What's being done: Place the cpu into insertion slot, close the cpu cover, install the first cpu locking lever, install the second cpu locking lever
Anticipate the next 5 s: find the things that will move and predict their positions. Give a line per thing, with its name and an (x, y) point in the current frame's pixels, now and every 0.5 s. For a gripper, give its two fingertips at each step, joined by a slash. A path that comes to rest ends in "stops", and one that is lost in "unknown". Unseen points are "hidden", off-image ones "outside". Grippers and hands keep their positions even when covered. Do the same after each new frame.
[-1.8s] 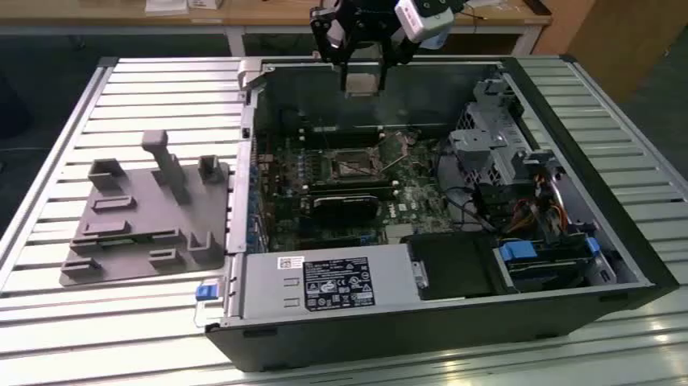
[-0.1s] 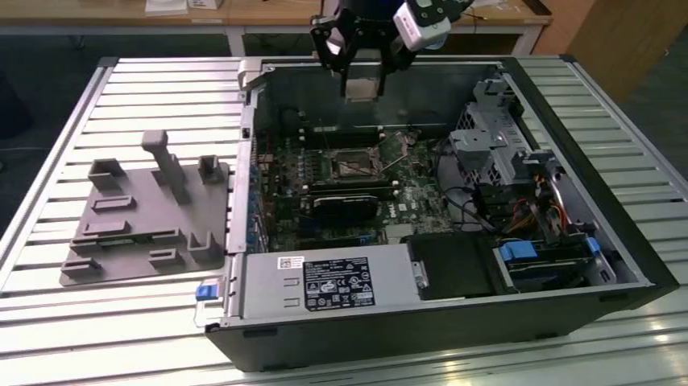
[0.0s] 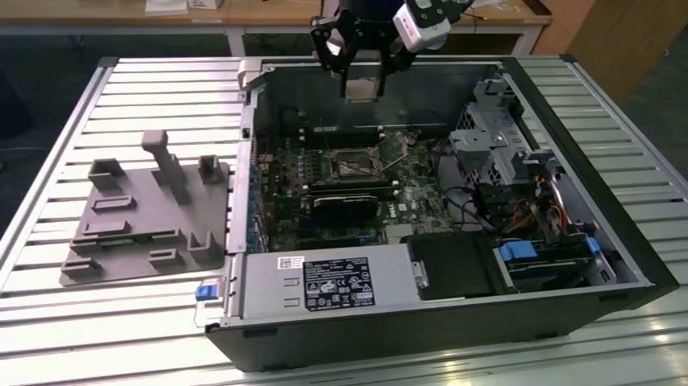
silver CPU chip: (361, 90) (360, 95) (360, 99) (360, 104) (360, 109) (359, 115) (359, 120) (358, 125) (358, 130) (357, 134) (357, 136)
gripper: (375, 103)/(345, 103) (374, 106)/(345, 107) (374, 110)/(345, 110) (373, 115)/(345, 115) (373, 120)/(344, 120) (372, 125)/(344, 125) (371, 129)/(344, 130) (371, 133)/(343, 134) (370, 138)/(343, 138) (370, 141)/(343, 142) (369, 144)/(343, 145)

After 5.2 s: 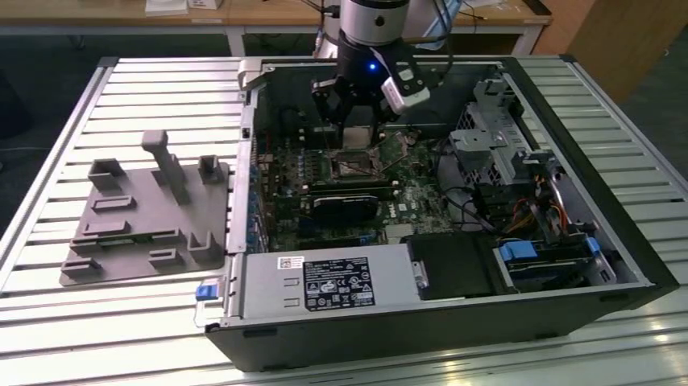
gripper: (369, 145)/(342, 146) (369, 147)/(343, 146) (369, 148)/(343, 146) (369, 150)/(343, 146) (369, 151)/(344, 146) (369, 153)/(344, 146) (369, 155)/(345, 146) (369, 156)/(346, 146) stops

